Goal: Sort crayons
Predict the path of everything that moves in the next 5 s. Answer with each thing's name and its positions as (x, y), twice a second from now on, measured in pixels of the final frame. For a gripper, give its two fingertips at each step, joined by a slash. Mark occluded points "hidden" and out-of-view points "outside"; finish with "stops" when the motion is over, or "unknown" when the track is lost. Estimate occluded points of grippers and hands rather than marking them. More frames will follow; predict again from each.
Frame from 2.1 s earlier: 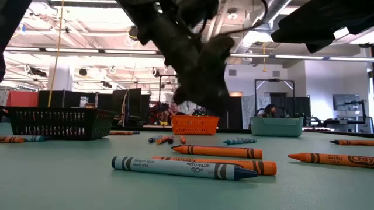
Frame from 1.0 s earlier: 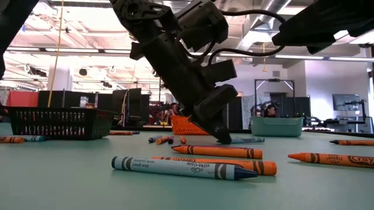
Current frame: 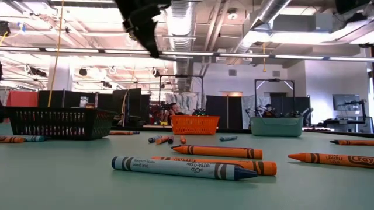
blue-green crayon: (160, 58) (166, 66) (195, 82) (248, 92) (258, 108) (257, 109) hidden hidden hidden hidden hidden
robot's left gripper: (160, 56)/(160, 56) (162, 64)/(162, 64) (195, 82)/(195, 82) (252, 93)/(252, 93) (254, 106)/(255, 106) (256, 107)/(256, 107) (250, 112)/(253, 111) (237, 97)/(241, 96) (180, 65)/(183, 65) (135, 56)/(137, 56) (107, 65)/(107, 62)
robot's right gripper: outside outside outside/(277, 10) outside outside (313, 2)/(307, 7) (293, 12)/(291, 16) (300, 8)/(296, 14) (296, 14)/(292, 20) (295, 21)/(290, 29) (255, 43)/(255, 49)

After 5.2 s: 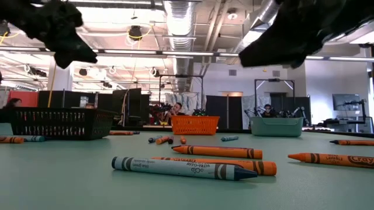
orange crayon: (342, 160) (342, 160) (342, 160) (342, 160) (342, 160) (342, 160) (342, 160) (342, 160) (342, 160) (329, 153) (265, 114)
robot's left gripper: (97, 60)/(97, 56) (96, 55)/(95, 51) (103, 48)/(101, 43) (104, 52)/(102, 48) (102, 52)/(100, 49) (102, 68)/(100, 64) (103, 70)/(102, 67) stops
robot's right gripper: (240, 59)/(242, 64) (230, 80)/(232, 83) (220, 94)/(220, 91) (217, 109)/(213, 106) (226, 114)/(220, 112) (238, 105)/(230, 105) (321, 72)/(306, 83) (351, 125)/(335, 126) outside/(359, 187) (371, 176)/(364, 173) (309, 103)/(309, 103)

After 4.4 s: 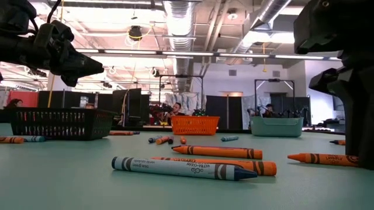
orange crayon: (342, 160) (278, 122) (214, 83) (194, 88) (196, 89) hidden hidden hidden hidden hidden hidden
robot's right gripper: outside/(363, 182) (336, 121)/(335, 121) (218, 86)/(218, 86) (197, 89)/(197, 89) (195, 93)/(194, 91) (198, 93)/(198, 91) (243, 68)/(240, 71) outside/(364, 37) outside (244, 71)/(242, 73) (173, 114)/(178, 117)

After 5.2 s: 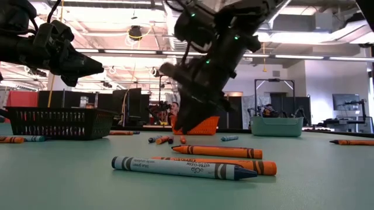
orange crayon: (183, 140) (183, 140) (183, 125) (183, 110) (182, 94) (190, 99) hidden hidden hidden hidden hidden
orange crayon: (163, 140) (163, 140) (160, 140) (156, 140) (153, 140) stops
purple crayon: (171, 140) (171, 140) (168, 140) (164, 140) (161, 140) stops
robot's left gripper: (103, 70)/(101, 67) (103, 70)/(101, 67) (103, 70)/(101, 67) (103, 70)/(101, 67) (103, 70)/(101, 67) (103, 70)/(101, 67) (103, 70)/(101, 67) (103, 70)/(101, 67) (103, 70)/(101, 67) (102, 71)/(101, 66) (103, 65)/(103, 58)
robot's right gripper: (177, 129)/(182, 131) (179, 126)/(184, 128) (179, 145)/(184, 146) (185, 141)/(186, 141) (179, 95)/(180, 95) (186, 100)/(186, 100) (186, 98)/(186, 97) (185, 91)/(186, 90) (226, 56)/(225, 57) (317, 48)/(311, 50) (308, 70)/(305, 68)

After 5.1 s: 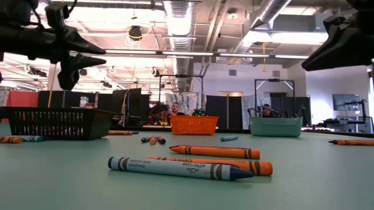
blue-green crayon: (148, 139) (148, 139) (148, 139) (148, 139) (148, 139) (149, 139) (149, 138) (179, 121) (218, 99) (252, 90) (269, 103)
orange crayon: (153, 140) (153, 140) (153, 140) (153, 140) (153, 140) (154, 140) (170, 142) (179, 142) (186, 142) (191, 142) (191, 142)
purple crayon: (161, 140) (161, 140) (161, 140) (161, 140) (161, 140) (162, 140) (198, 142) (245, 147) (294, 152) (340, 157) (370, 159)
robot's left gripper: (106, 61)/(105, 54) (131, 43)/(131, 35) (154, 89)/(155, 88) (149, 128)/(153, 126) (143, 134)/(148, 134) (145, 135)/(151, 135) (144, 146)/(149, 147) (153, 147)/(153, 147) (215, 106)/(216, 106) (256, 85)/(257, 85) (274, 97)/(274, 97)
robot's right gripper: (305, 68)/(302, 66) (293, 68)/(292, 66) (292, 68)/(291, 66) (293, 69)/(291, 67) (294, 70)/(292, 68) (294, 70)/(292, 68) (294, 70)/(292, 68) (294, 70)/(292, 68) (293, 67)/(291, 65) (294, 40)/(294, 38) (304, 29)/(304, 27)

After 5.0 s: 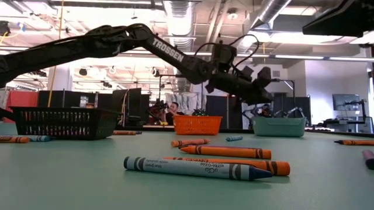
purple crayon: (370, 159) (365, 159) (365, 159) (365, 159) (365, 159) (365, 159) (365, 159) (365, 159) (355, 158) (321, 153) (284, 149)
robot's left gripper: (274, 97)/(274, 97) (267, 106)/(272, 104) (259, 87)/(265, 84) (211, 54)/(215, 51) outside (319, 64)/(334, 53) outside outside outside (367, 169)/outside (304, 120)/(308, 119)
robot's right gripper: (304, 29)/(304, 27) (304, 30)/(304, 27) (305, 30)/(304, 28) (324, 49)/(318, 48) outside outside/(373, 55) (343, 44)/(333, 43) (329, 40)/(322, 40) stops

